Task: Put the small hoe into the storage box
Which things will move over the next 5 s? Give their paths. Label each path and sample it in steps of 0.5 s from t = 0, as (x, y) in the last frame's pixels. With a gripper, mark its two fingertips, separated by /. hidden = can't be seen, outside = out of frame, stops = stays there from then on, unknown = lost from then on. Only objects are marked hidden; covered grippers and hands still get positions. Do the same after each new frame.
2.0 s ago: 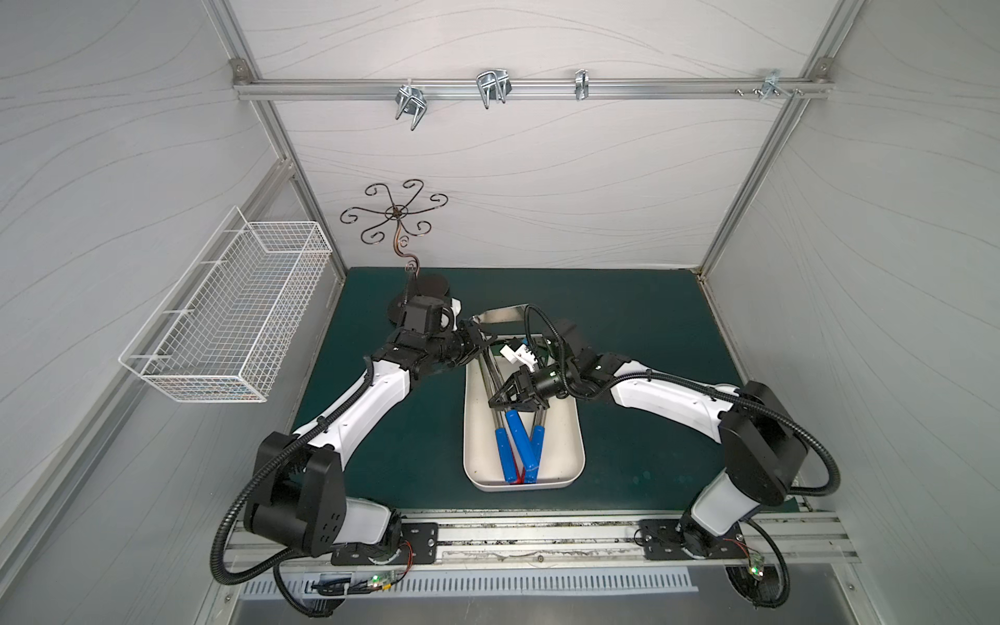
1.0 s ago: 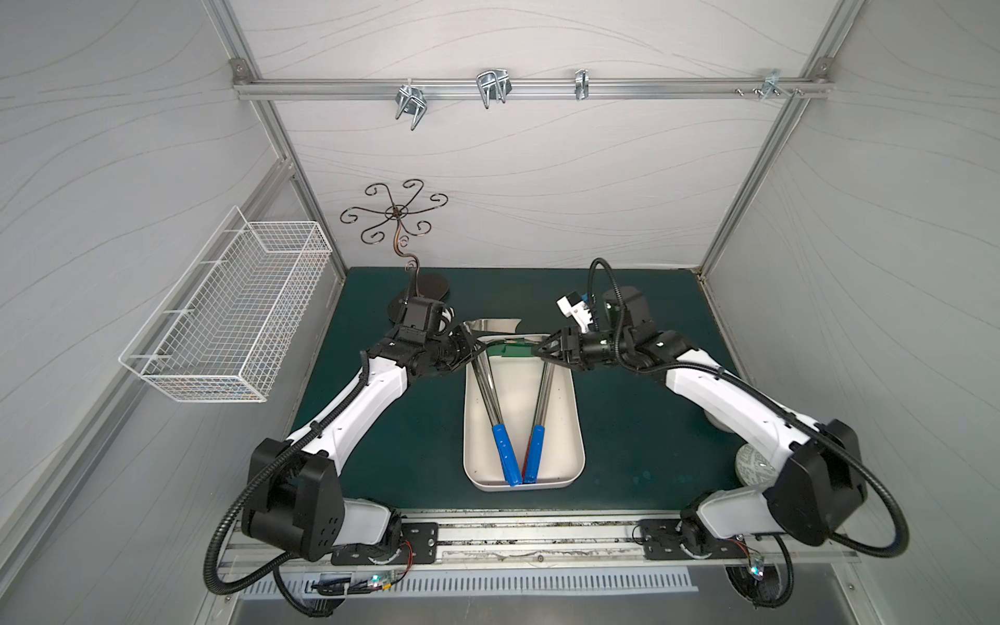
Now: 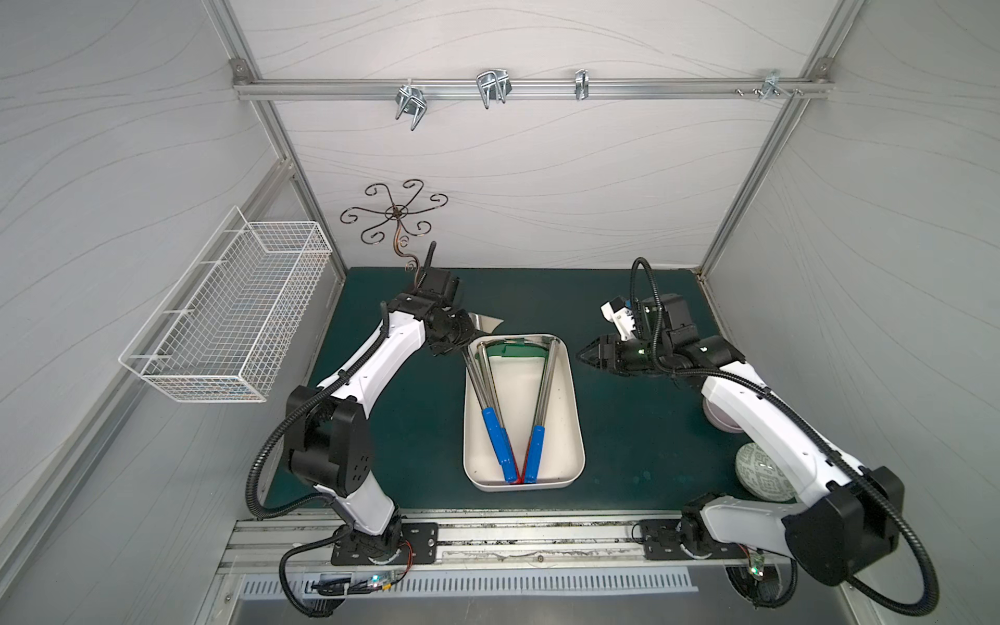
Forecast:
robot's left gripper: (464, 343)/(471, 339) (471, 346)/(478, 343) (472, 341)/(479, 338) (472, 340)/(480, 337) (473, 345)/(480, 342) (474, 350)/(481, 347) (482, 355)/(489, 352) (486, 358)/(492, 355) (481, 363)/(491, 358) (472, 360)/(489, 353) (478, 352)/(486, 349)

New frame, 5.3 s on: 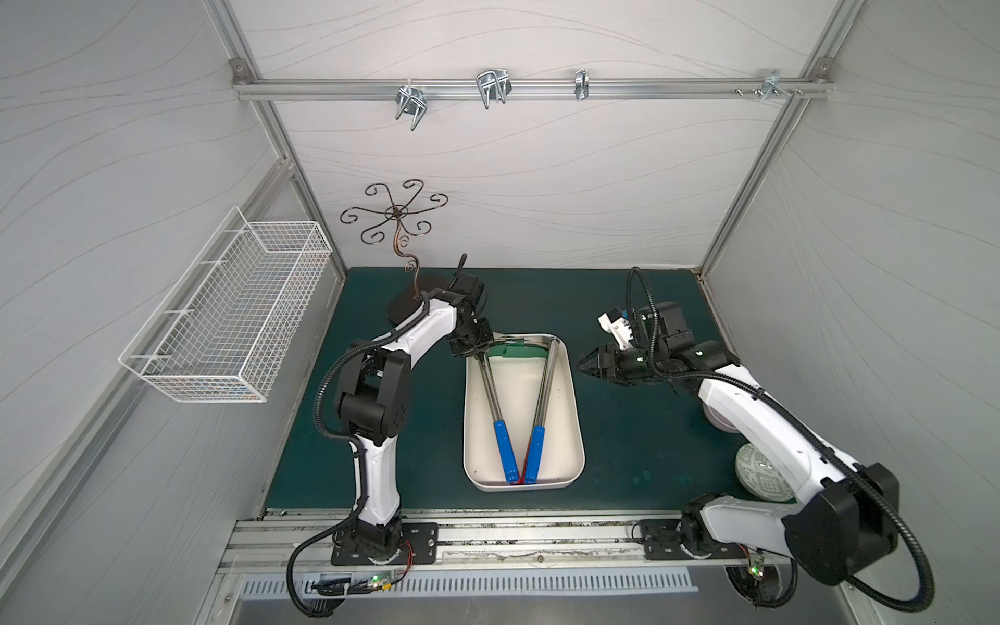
robot's left gripper: (481, 352)/(487, 350) (484, 350)/(490, 347) (490, 353)/(496, 350) (486, 355)/(501, 348) (478, 346)/(490, 342) (482, 351)/(487, 349) (480, 353)/(493, 348) (423, 344)/(449, 336) (382, 373)/(412, 361) (361, 373)/(394, 358) (375, 366)/(407, 359)
robot's right gripper: (577, 367)/(588, 370) (577, 367)/(588, 370) (577, 367)/(588, 370) (577, 367)/(588, 370) (575, 368)/(587, 371) (574, 369)/(586, 371) (575, 369)/(587, 372) (595, 349)/(613, 350) (636, 357)/(677, 359) (640, 368)/(678, 370) (645, 352)/(681, 356)

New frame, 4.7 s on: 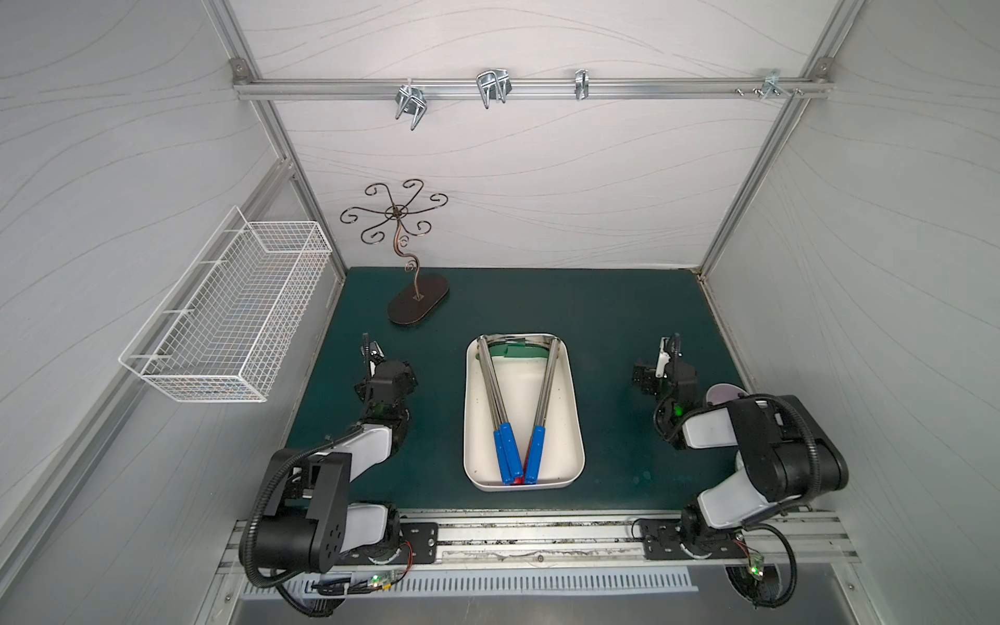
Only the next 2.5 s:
robot's right gripper: (643, 361)/(680, 364) (642, 350)/(678, 354) (638, 351)/(673, 353) (631, 352)/(666, 352) stops

